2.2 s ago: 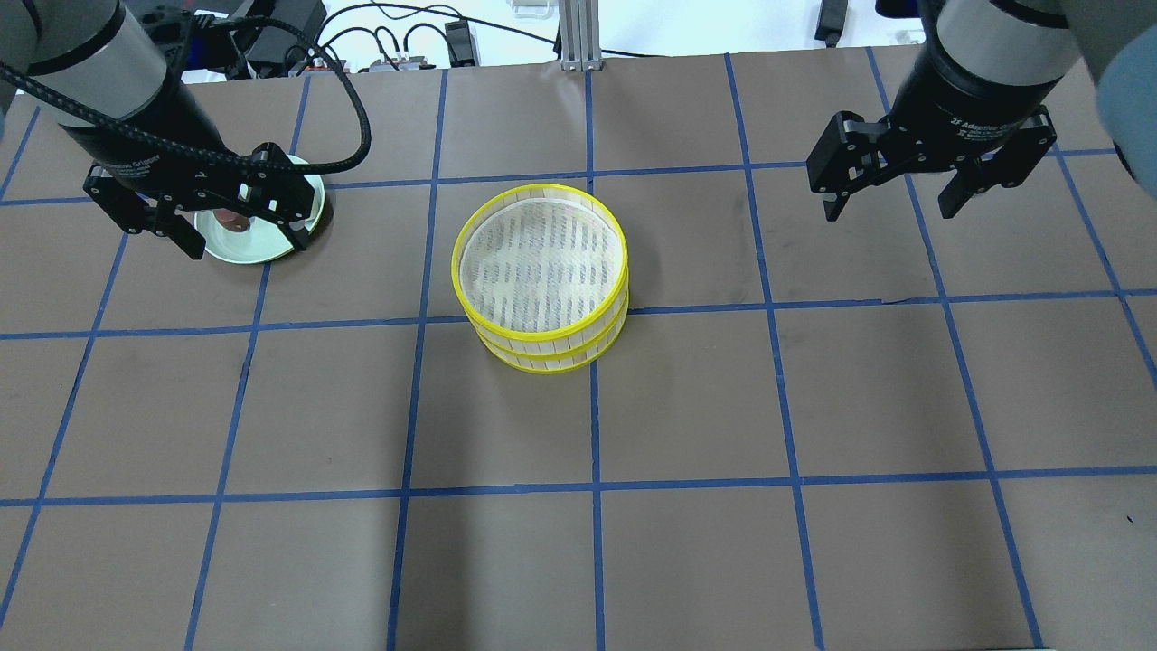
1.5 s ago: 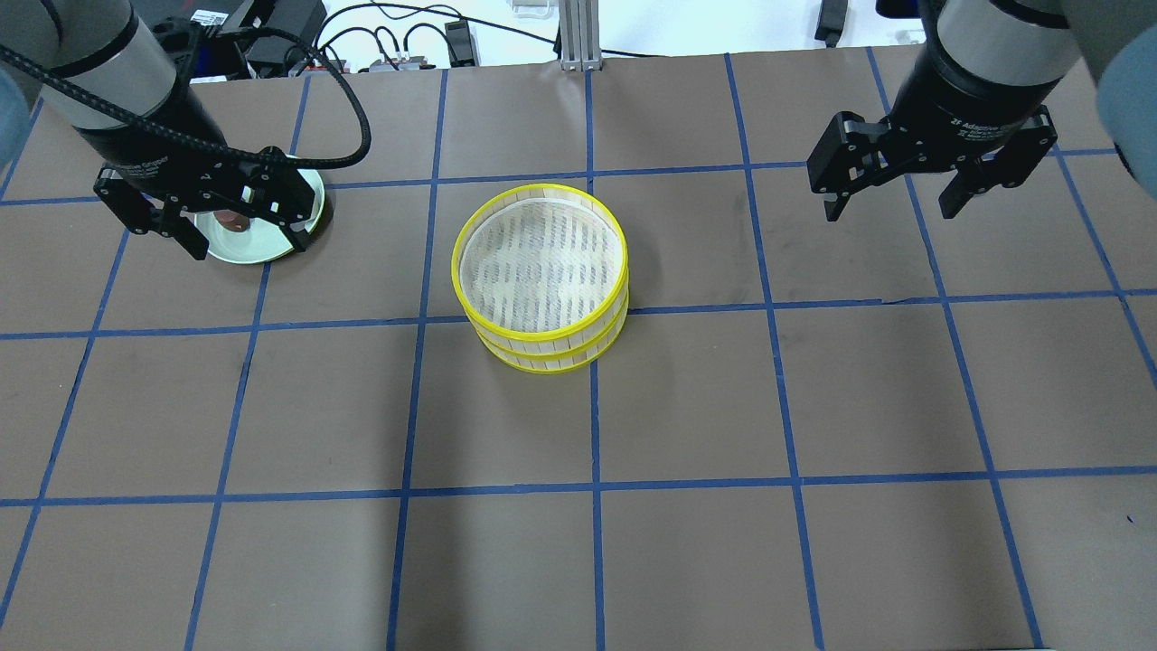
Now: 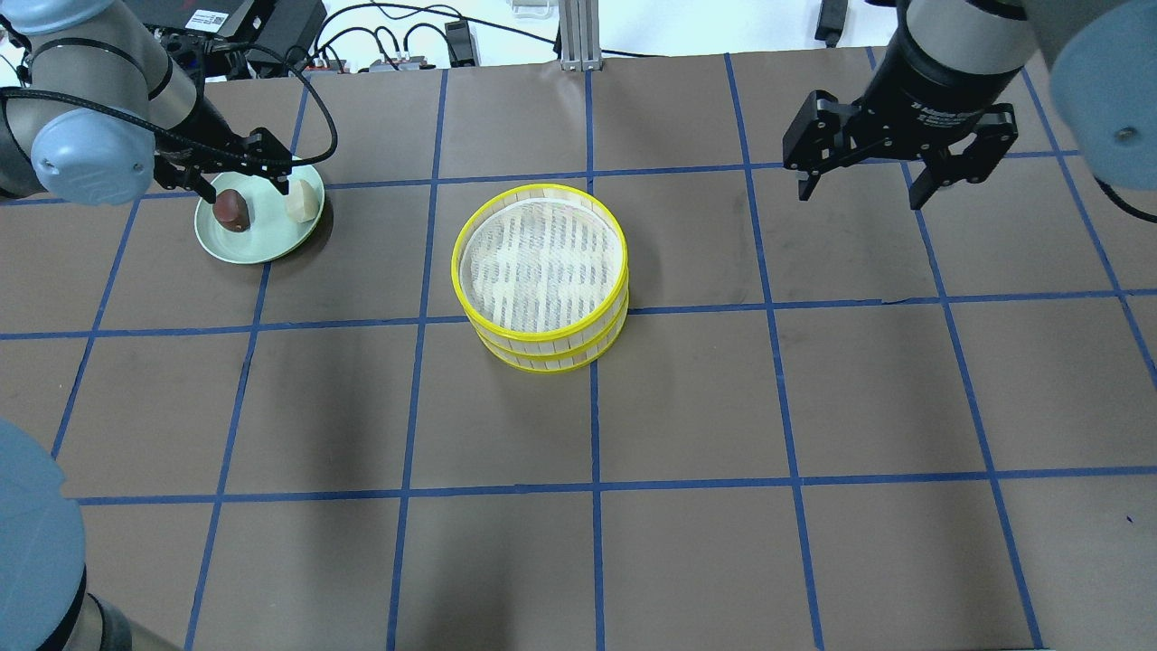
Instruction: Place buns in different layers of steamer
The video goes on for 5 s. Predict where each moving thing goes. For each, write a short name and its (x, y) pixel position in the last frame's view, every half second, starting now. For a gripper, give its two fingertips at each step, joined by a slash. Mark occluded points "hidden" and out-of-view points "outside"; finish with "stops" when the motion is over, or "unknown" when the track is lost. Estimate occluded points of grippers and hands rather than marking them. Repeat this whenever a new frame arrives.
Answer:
yellow-rimmed steamer layer: (541, 268) (541, 268) (541, 268) (541, 268) (537, 272) (585, 253) (675, 214) (764, 176) (796, 185) (802, 195) (803, 195)
white bun: (302, 201) (302, 201) (302, 201) (302, 201) (300, 202) (296, 199) (291, 192) (286, 185) (357, 187) (469, 244) (526, 294)
robot's left gripper: (218, 198)/(285, 189) (242, 187)/(302, 177) (249, 194)/(305, 183) (265, 197)/(316, 185) (273, 201)/(318, 189) (284, 202)/(322, 191) (307, 193)/(315, 191) (289, 177)/(295, 175) (351, 170)/(356, 168) (479, 234)/(484, 233) (530, 289)/(535, 288)
robot's right gripper: (808, 192)/(909, 202) (684, 203)/(772, 214) (592, 254)/(663, 261) (595, 275)/(654, 279) (616, 280)/(630, 281) (635, 255)/(642, 255) (754, 195)/(762, 196) (878, 181)/(888, 182) (920, 196)/(930, 198) (925, 206)/(936, 207) (923, 206)/(934, 207)

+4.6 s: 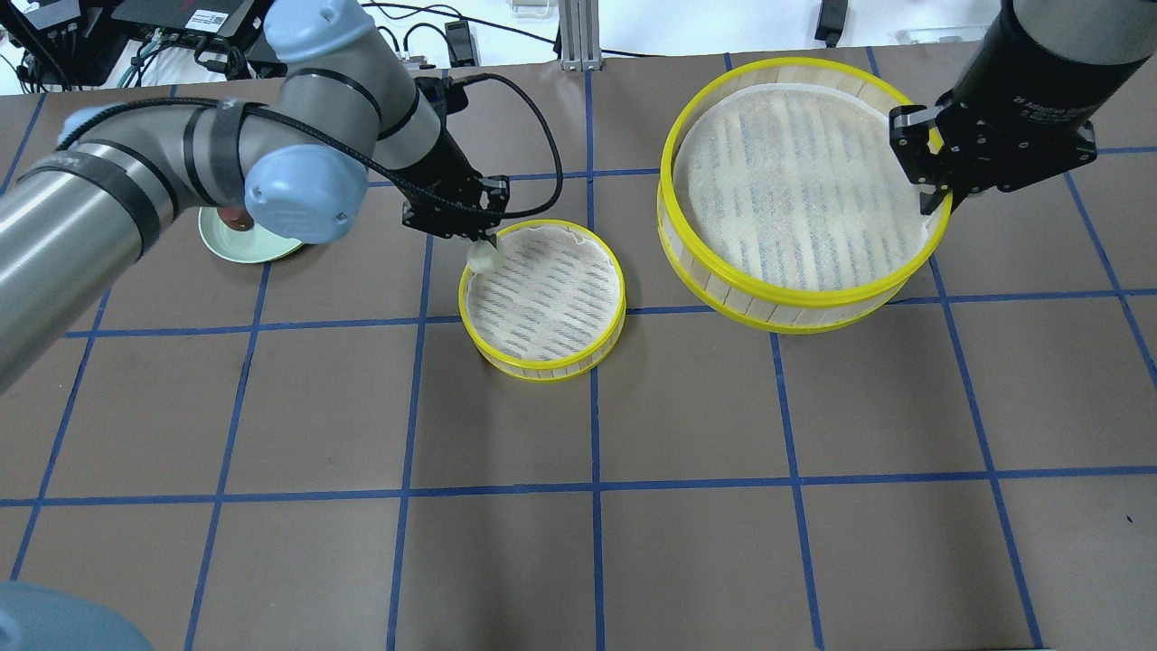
yellow-rimmed steamer layer: (803, 195) (803, 195) (803, 195) (801, 196) (771, 208) (735, 219) (620, 225) (553, 242) (534, 262) (533, 275) (536, 282)
white bun: (483, 255) (532, 298) (545, 297) (556, 295) (543, 293) (530, 291) hidden hidden hidden hidden hidden
robot's left gripper: (488, 248)/(494, 246) (536, 291)/(541, 290) (545, 300)/(566, 294) (511, 289)/(571, 274) (484, 260)/(548, 248) (376, 206)/(444, 198) (235, 201)/(303, 194) (200, 204)/(263, 193) (216, 211)/(274, 202) (209, 208)/(261, 202) (207, 205)/(259, 200)
robot's right gripper: (925, 206)/(936, 207) (923, 206)/(934, 207) (922, 206)/(933, 207) (924, 206)/(935, 207) (915, 224)/(926, 225) (850, 221)/(860, 222) (702, 220)/(710, 221) (634, 245)/(641, 246) (617, 264)/(623, 264) (617, 281)/(624, 281) (618, 282)/(628, 282)

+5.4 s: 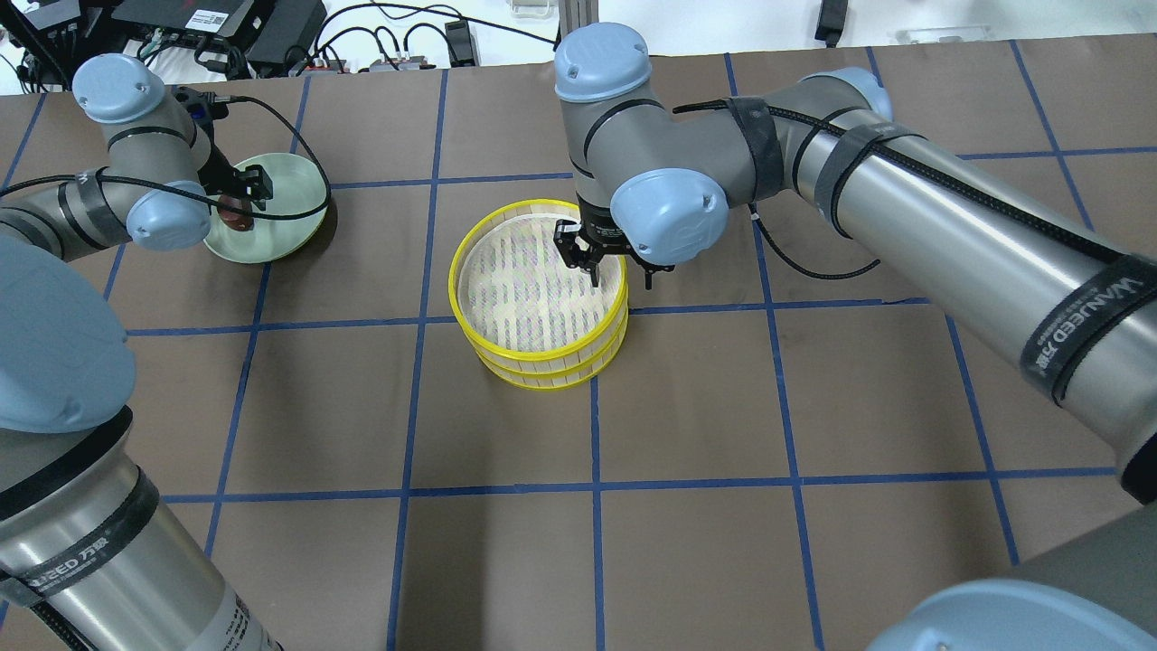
brown bun: (235, 210) (240, 212) (238, 206) (280, 188) (417, 202) (518, 254) (555, 276) (577, 275) (589, 275) stops
robot's left gripper: (212, 209)/(262, 204) (223, 212)/(255, 209) (230, 205)/(241, 204) (270, 187)/(280, 185) (411, 193)/(419, 190) (524, 263)/(532, 260) (528, 263)/(556, 253) (491, 249)/(559, 226) (413, 219)/(487, 197) (296, 211)/(384, 199) (269, 232)/(363, 224)
robot's right gripper: (604, 280)/(644, 282) (613, 225)/(688, 233) (742, 165)/(834, 180) (823, 187)/(929, 201) (823, 189)/(930, 204) (824, 190)/(931, 205) (826, 191)/(933, 205) (827, 190)/(934, 204) (820, 186)/(926, 200) stops

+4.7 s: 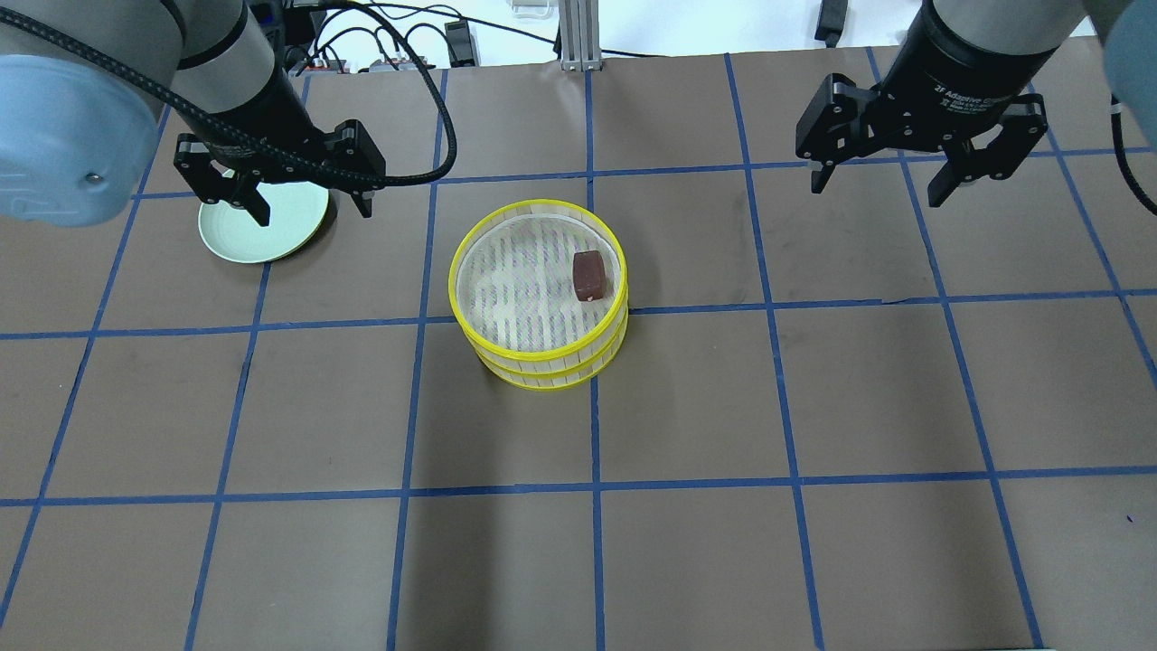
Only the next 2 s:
robot's left gripper: (274, 218)/(367, 210) (280, 235)/(374, 225) (290, 256)/(384, 251) stops

